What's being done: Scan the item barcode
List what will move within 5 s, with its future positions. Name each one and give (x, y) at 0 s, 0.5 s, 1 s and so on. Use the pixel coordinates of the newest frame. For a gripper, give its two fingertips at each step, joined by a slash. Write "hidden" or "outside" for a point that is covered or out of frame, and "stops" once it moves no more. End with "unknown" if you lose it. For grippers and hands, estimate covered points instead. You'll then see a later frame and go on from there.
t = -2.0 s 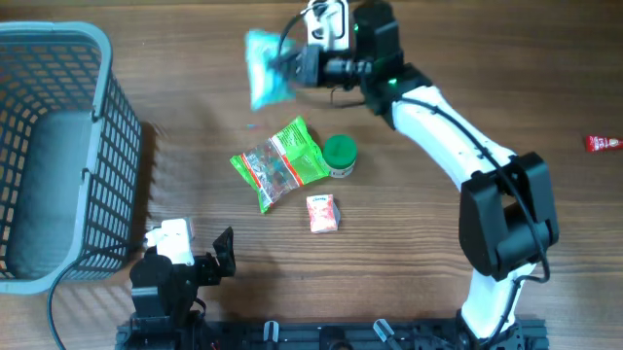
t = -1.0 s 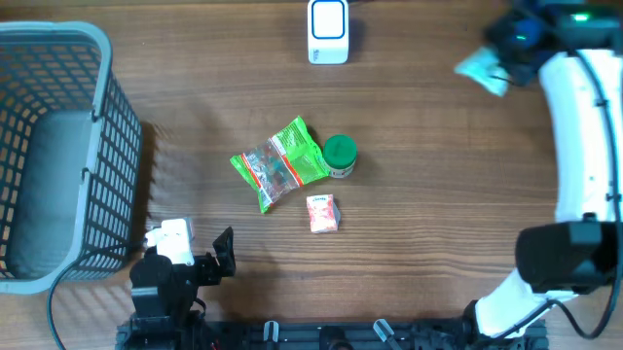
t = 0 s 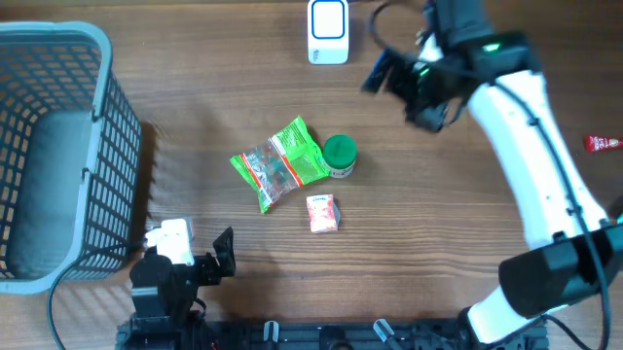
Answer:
small jar with green lid: (340, 157) (340, 157) (340, 170) (355, 115) hidden hidden (463, 49) (579, 140) hidden hidden (614, 174)
robot's right gripper: (363, 92)/(405, 121) (326, 136)/(364, 162) (329, 167)/(354, 179) (354, 132)/(380, 148) outside outside (380, 13)/(410, 11) (588, 126)/(611, 150) outside (291, 123)/(334, 112) (279, 156)/(311, 137)

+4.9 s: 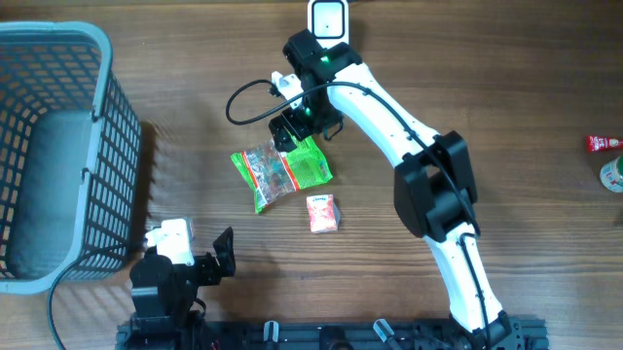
green Haribo candy bag: (281, 166) (291, 160) (311, 148) (321, 152) (318, 156) (315, 160) (314, 165) (317, 173) (320, 180) (324, 187) (314, 177)
small pink tissue pack: (323, 213) (323, 214) (322, 215) (322, 215) (321, 216) (321, 218) (319, 220) (317, 225) (314, 229) (311, 239) (310, 243)
robot's right gripper: (279, 146)/(312, 126) (294, 175)/(295, 175) (310, 138)/(310, 138) (330, 149)/(339, 147) (335, 134)/(356, 104) (351, 118)/(351, 118) (318, 148)/(347, 129) (308, 165)/(318, 152) (310, 170)/(335, 155) (332, 192)/(333, 191) (311, 154)/(311, 153)

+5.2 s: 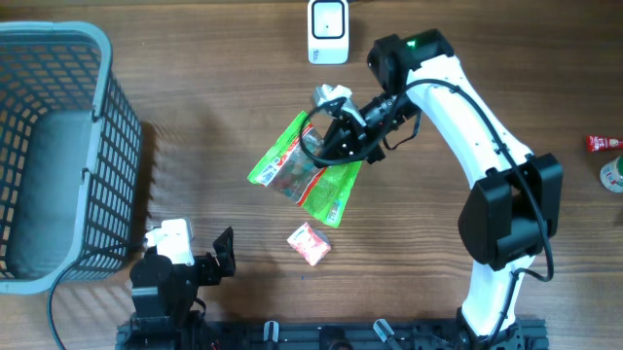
green Haribo candy bag: (307, 169) (311, 119) (385, 21) (347, 36) (331, 46) (420, 80) (509, 114) (527, 120) stops
small pink tissue pack: (310, 243) (310, 243) (310, 243) (310, 243) (310, 243) (310, 243) (310, 243) (310, 244) (310, 245) (314, 234) (322, 208)
robot's right gripper: (316, 162)/(316, 161) (321, 111)/(321, 110) (368, 4)/(369, 3) (337, 36)/(337, 35) (321, 51)/(321, 50) (523, 44)/(524, 42) (524, 94)/(577, 94) (308, 187)/(345, 172) (307, 250)/(341, 273) (318, 248)/(318, 249) (312, 179)/(345, 201)

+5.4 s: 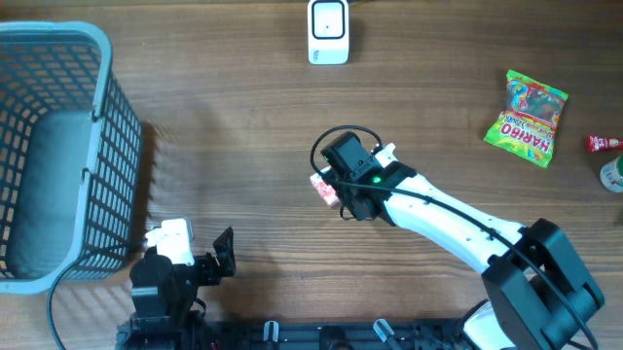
small pink tissue pack: (328, 187) (325, 185) (350, 173) (372, 81) (357, 18) (339, 15) (336, 17) hidden (587, 109) stops
robot's right gripper: (334, 175)/(353, 196) (337, 190)/(339, 192) (372, 167)/(373, 170) (381, 93)/(381, 95) (374, 8)/(377, 8) (340, 13)/(343, 13) outside (565, 92)/(600, 114) (562, 13)/outside (522, 62)/(592, 56) (477, 170)/(539, 163)

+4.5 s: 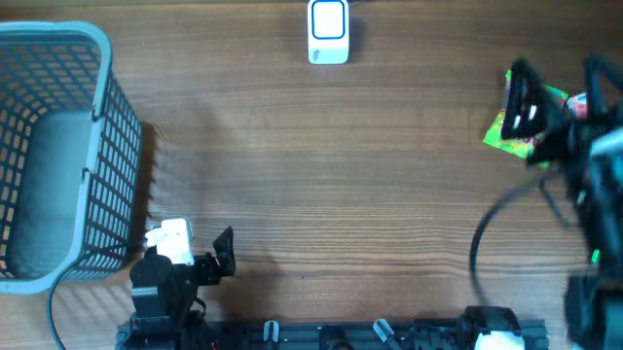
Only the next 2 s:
robot's left gripper: (182, 234)/(228, 231) (182, 234)/(228, 231) (182, 234)/(228, 231) (167, 180)/(221, 187) (168, 184)/(221, 188)
robot's right gripper: (522, 62)/(592, 56) (477, 170)/(539, 163) (455, 177)/(505, 178) stops

